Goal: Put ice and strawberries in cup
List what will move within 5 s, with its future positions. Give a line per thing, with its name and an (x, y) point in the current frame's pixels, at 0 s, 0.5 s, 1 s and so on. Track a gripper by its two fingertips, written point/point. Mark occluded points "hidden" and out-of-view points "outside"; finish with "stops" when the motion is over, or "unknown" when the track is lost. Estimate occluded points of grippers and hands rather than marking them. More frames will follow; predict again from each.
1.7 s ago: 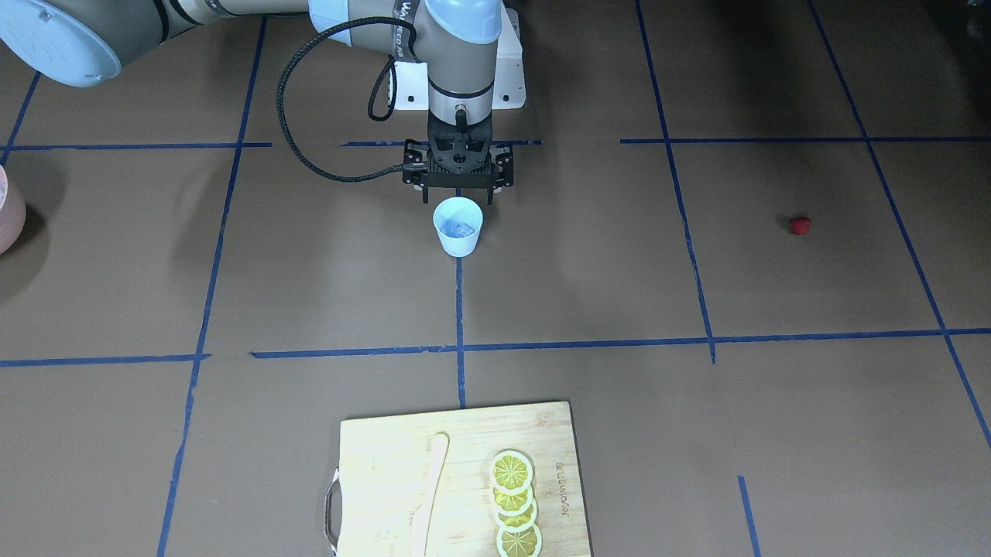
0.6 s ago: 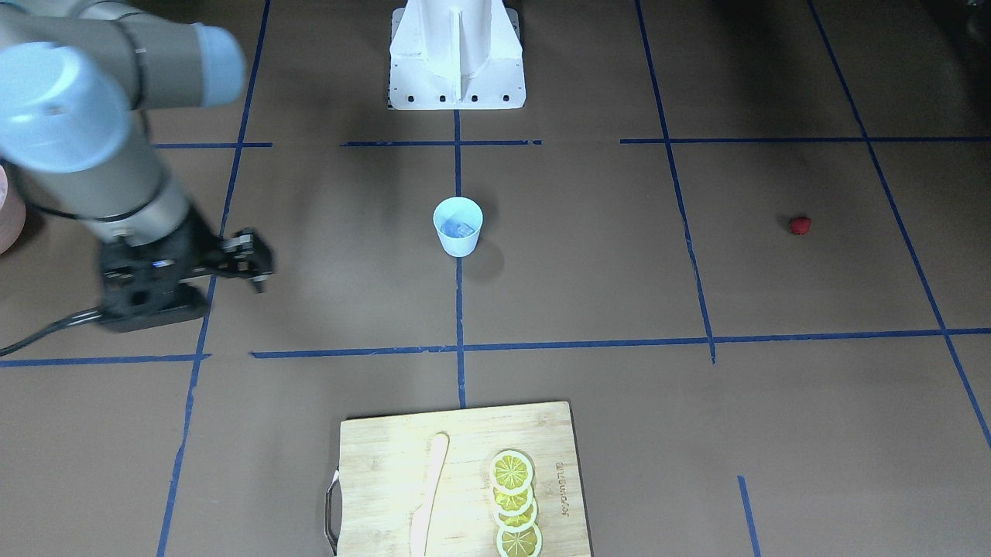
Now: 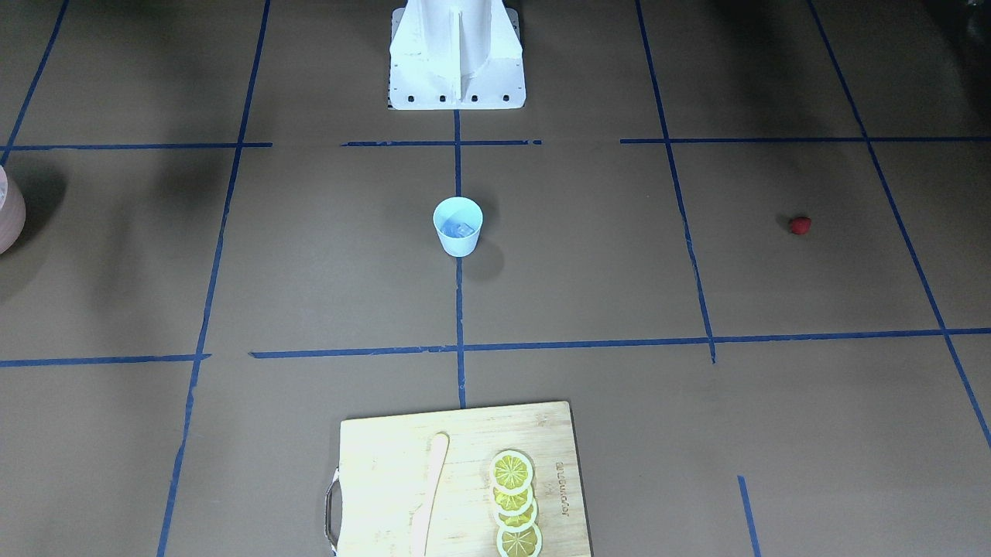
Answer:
right gripper: outside outside outside outside outside outside outside outside (917, 228)/(964, 233) (846, 231)/(901, 237) (814, 227)/(867, 233)

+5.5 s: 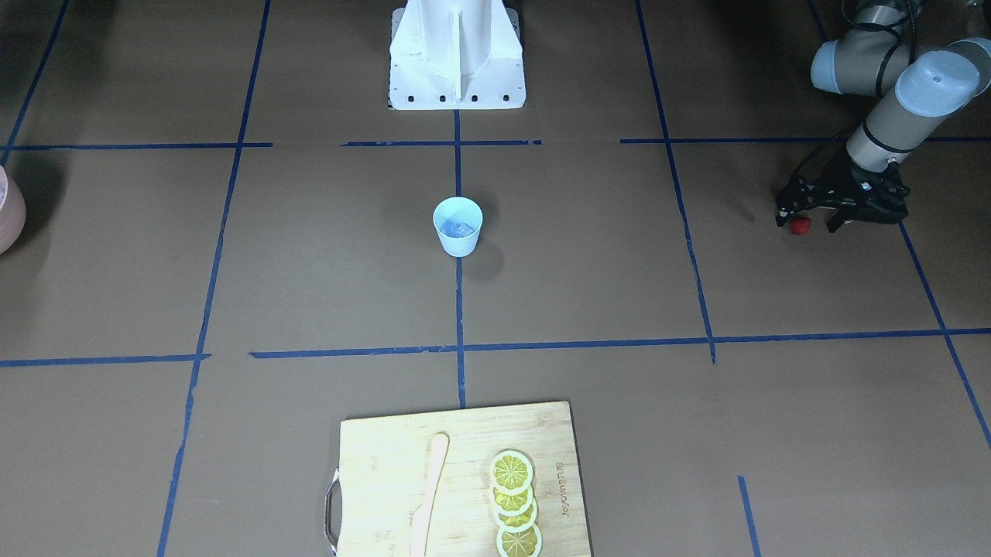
small red strawberry: (801, 224) (801, 224) (796, 219) (780, 199) (761, 181) (662, 183) (569, 186) (486, 191) (458, 207) (461, 229) (461, 237)
right gripper: (780, 223)/(832, 229) (787, 226)/(819, 229) (786, 222)/(805, 223) (769, 203)/(790, 204) (749, 184)/(772, 186) (650, 187)/(673, 188) (557, 190)/(579, 190) (475, 195)/(497, 195) (443, 197)/(479, 195) (440, 197)/(496, 193) (541, 213)/(607, 213)

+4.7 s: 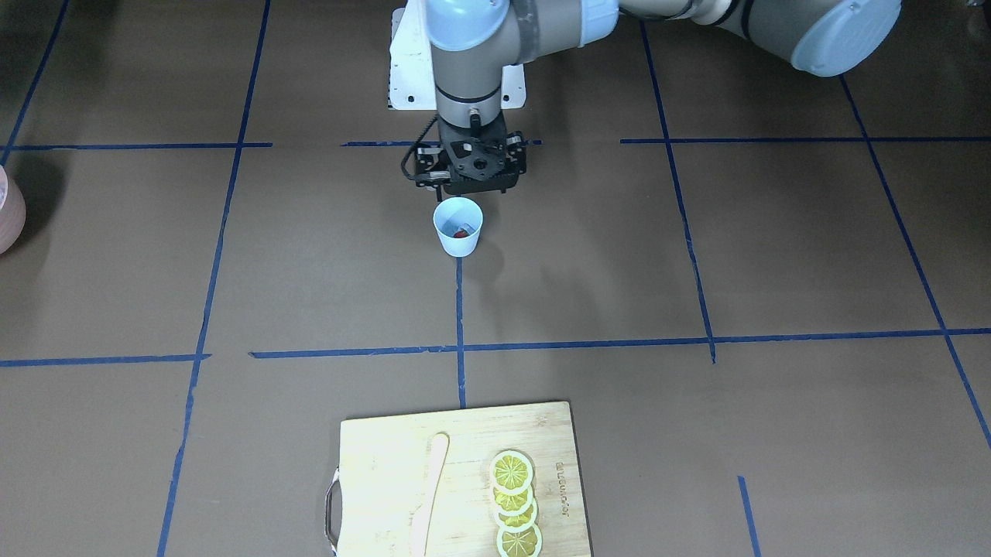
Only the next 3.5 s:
right gripper: (438, 197)/(502, 192) (596, 221)/(662, 225) (821, 240)/(896, 254) outside outside outside outside outside

